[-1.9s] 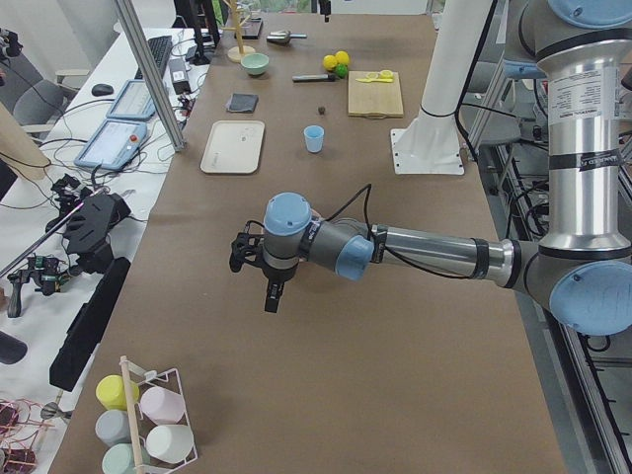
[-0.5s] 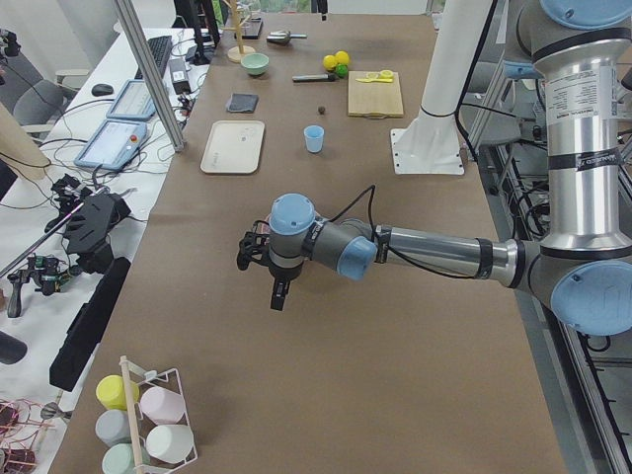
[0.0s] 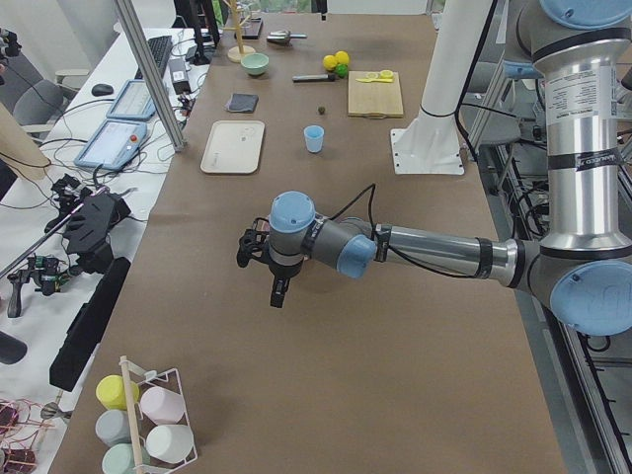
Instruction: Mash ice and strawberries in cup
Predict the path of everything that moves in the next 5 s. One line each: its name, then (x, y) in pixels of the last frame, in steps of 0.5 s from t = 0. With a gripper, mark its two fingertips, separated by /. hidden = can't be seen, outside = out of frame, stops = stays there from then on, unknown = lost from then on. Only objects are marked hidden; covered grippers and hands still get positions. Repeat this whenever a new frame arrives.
robot's left gripper: (278, 303)/(286, 273) (278, 300)/(287, 270) (282, 298)/(291, 268) (285, 298)/(294, 267) (286, 297)/(295, 267) (283, 291)/(291, 261) (286, 263)/(293, 236) (289, 241)/(299, 219) (297, 237)/(309, 218) (306, 234)/(315, 217) (306, 237)/(314, 222)

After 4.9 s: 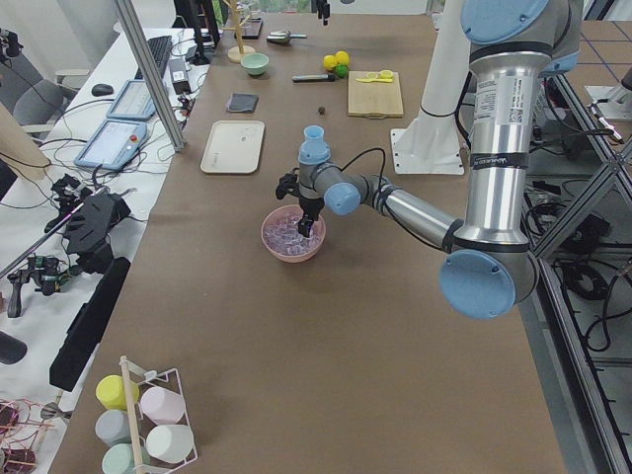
clear ice cube: (301, 235) (301, 235) (300, 229) (297, 220) (295, 211) (301, 188) (313, 158) (322, 133) hidden hidden hidden
robot's left gripper: (306, 237)/(315, 222) (306, 238)/(313, 224) (304, 237)/(311, 225) (306, 234)/(309, 229) (302, 220)/(304, 215) (295, 176)/(297, 171) (314, 144)/(314, 139) (322, 135)/(323, 131) (319, 133)/(319, 129) (316, 134)/(317, 128) (302, 148)/(305, 130)

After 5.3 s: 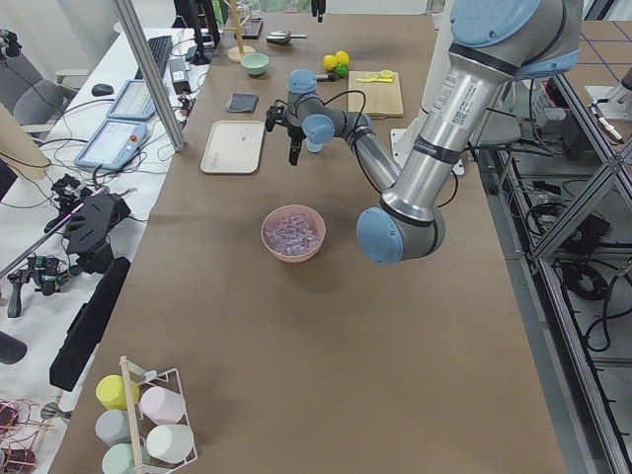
robot's left gripper: (293, 168)/(298, 149) (294, 210)/(294, 188) (300, 229)/(300, 206) (302, 239)/(303, 216) (293, 239)/(300, 218) (290, 228)/(299, 210) (291, 229)/(300, 212) (296, 232)/(293, 212) (299, 230)/(284, 214) (303, 228)/(284, 216) (311, 231)/(291, 221)

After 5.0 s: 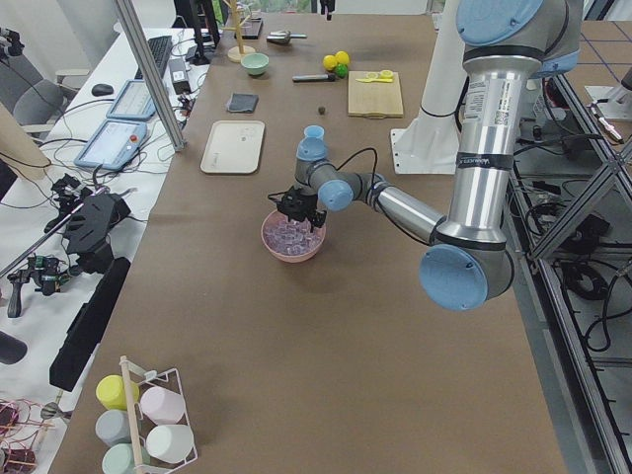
clear ice cube: (308, 231) (309, 231) (310, 231) (311, 226) (308, 205) (299, 169) (301, 152) (306, 139) (310, 127) hidden hidden
robot's left gripper: (311, 232)/(291, 221) (318, 234)/(299, 224) (317, 234)/(301, 226) (316, 228)/(308, 225) (313, 217)/(306, 213) (301, 176)/(294, 172) (306, 143)/(300, 139) (310, 130)/(305, 126) (313, 131)/(309, 126) (317, 133)/(306, 122) (300, 137)/(288, 125)

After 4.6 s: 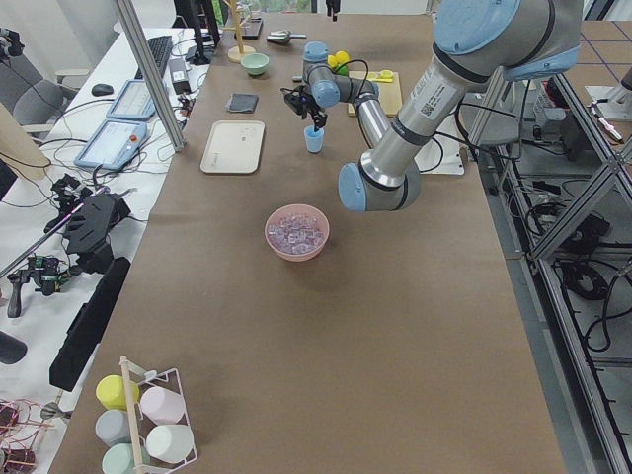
clear ice cube: (312, 230) (312, 230) (312, 230) (312, 230) (311, 229) (310, 228) (311, 229) (310, 226) (309, 219) (307, 211) (302, 181)
robot's left gripper: (315, 131)/(304, 120) (295, 143)/(283, 131) (294, 181)/(284, 166) (300, 212)/(292, 196) (303, 225)/(293, 209) (312, 226)/(302, 211) (315, 230)/(304, 215) (316, 230)/(306, 217) (313, 225)/(310, 220) (313, 216)/(310, 212) (301, 185)/(297, 181)

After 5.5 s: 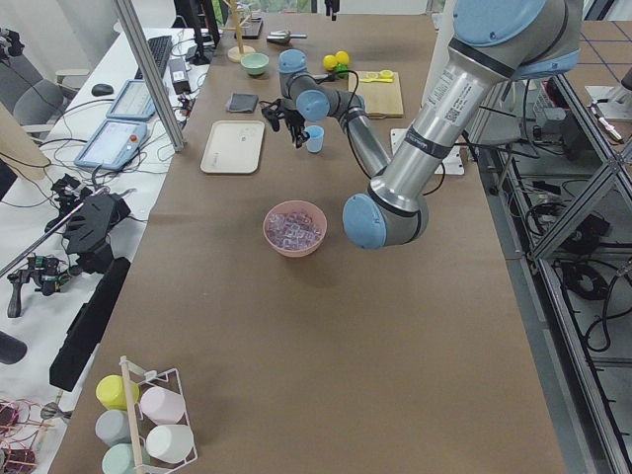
clear ice cube: (295, 145) (302, 140) (309, 136) (314, 132) hidden hidden hidden hidden hidden hidden hidden
robot's left gripper: (298, 149)/(295, 145) (308, 138)/(305, 134) (312, 134)/(310, 131) (317, 133)/(313, 126) (314, 132)/(305, 116) (303, 153)/(298, 135) (289, 179)/(287, 160) (285, 197)/(286, 177) stops
robot's right gripper: (334, 21)/(328, 16) (334, 21)/(328, 16) (332, 21)/(326, 17) (330, 23)/(325, 19) (325, 27)/(321, 23) (319, 45)/(315, 42) (321, 86)/(319, 80) (326, 105)/(323, 98) (323, 111)/(321, 104) stops

